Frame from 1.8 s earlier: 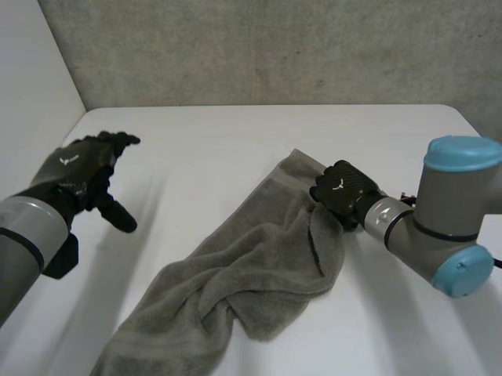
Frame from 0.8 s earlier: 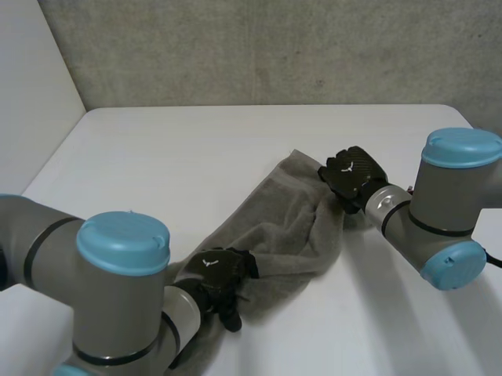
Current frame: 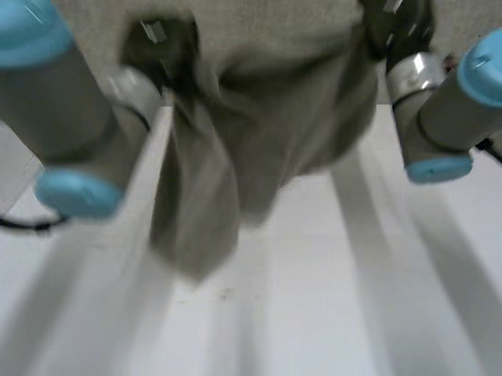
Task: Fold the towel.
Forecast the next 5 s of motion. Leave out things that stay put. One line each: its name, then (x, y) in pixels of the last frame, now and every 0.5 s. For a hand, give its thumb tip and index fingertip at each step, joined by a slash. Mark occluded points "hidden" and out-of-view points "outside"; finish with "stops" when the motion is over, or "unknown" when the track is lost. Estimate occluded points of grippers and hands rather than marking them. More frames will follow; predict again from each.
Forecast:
gray towel: (251, 137) (240, 189) (237, 210) (237, 212) (235, 213) (238, 206) (244, 198) (242, 142) (248, 70) (251, 164) (250, 200)
left hand: (187, 88)/(195, 67) (164, 190)/(178, 169) (170, 270)/(193, 221) (169, 310)/(193, 234) (143, 306)/(157, 244) (134, 274)/(144, 238) (116, 209)/(124, 189) (113, 152)/(125, 125) (108, 92)/(122, 59) (115, 181)/(136, 139) (113, 209)/(135, 165)
right hand: (375, 52)/(366, 23) (342, 187)/(326, 159) (328, 230)/(313, 204) (330, 212)/(319, 188) (335, 202)/(325, 178) (338, 193)/(327, 168) (348, 184)/(333, 159) (352, 153)/(339, 126) (367, 109)/(354, 71) (370, 216)/(360, 169) (358, 258)/(352, 208)

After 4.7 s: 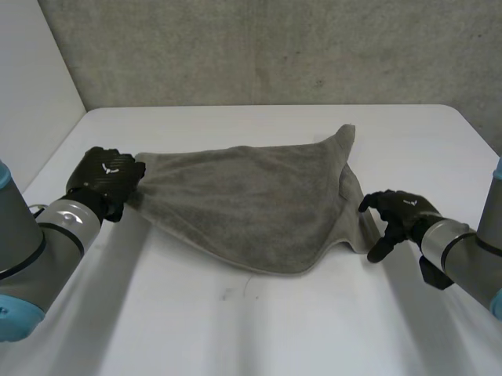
gray towel: (253, 201) (248, 199) (243, 186) (246, 117) (250, 47) (247, 71) (242, 157) (248, 190) (259, 186) (265, 200) (268, 226)
left hand: (118, 216)/(142, 171) (110, 204)/(130, 161) (108, 205)/(128, 163) outside outside outside (104, 258)/(147, 194) (129, 272)/(166, 210) (125, 247)/(147, 207) (114, 242)/(130, 212) (97, 250)/(115, 224)
right hand: (372, 258)/(362, 208) (349, 258)/(345, 208) (362, 213)/(357, 192) outside outside outside (390, 182)/(368, 145) (397, 171)/(375, 129) (412, 169)/(394, 130) (425, 191)/(409, 158) (437, 229)/(421, 205)

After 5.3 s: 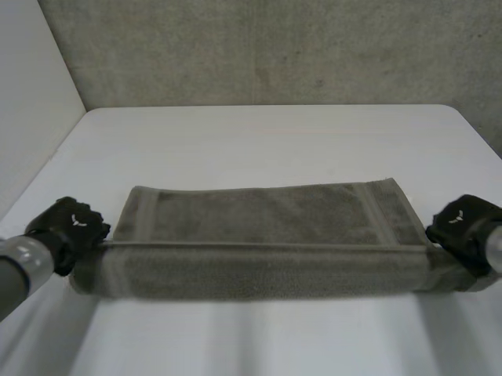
gray towel: (271, 242) (263, 204) (256, 167) (255, 177) (255, 199) (256, 221) (256, 221) (257, 220) (322, 228) (290, 229) (267, 234)
left hand: (88, 255)/(107, 231) (106, 220)/(122, 194) (123, 186)/(138, 156) (123, 188)/(141, 152) (117, 199)/(141, 155) (111, 211)/(140, 158) (118, 202)/(135, 138) (124, 193)/(129, 118) (123, 192)/(129, 115) (129, 196)/(136, 121) (149, 201)/(161, 125)
right hand: (444, 252)/(429, 233) (419, 214)/(404, 191) (393, 176)/(379, 149) (385, 168)/(371, 139) (382, 167)/(367, 136) (378, 167)/(362, 133) (397, 199)/(383, 169) (415, 231)/(403, 205) (473, 166)/(463, 133) (312, 221)/(289, 190) (245, 245)/(212, 200)

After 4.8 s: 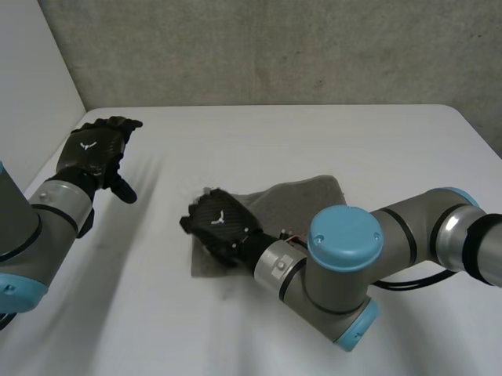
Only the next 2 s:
gray towel: (271, 230) (264, 238) (263, 237) (254, 243) (243, 255)
left hand: (132, 199)/(140, 124) (175, 219)/(192, 144) (194, 251)/(217, 179) (171, 221)/(190, 141) (157, 206)/(168, 125)
right hand: (216, 255)/(184, 225) (295, 243)/(264, 186) (345, 236)/(327, 194) (302, 216)/(274, 168) (263, 248)/(223, 186)

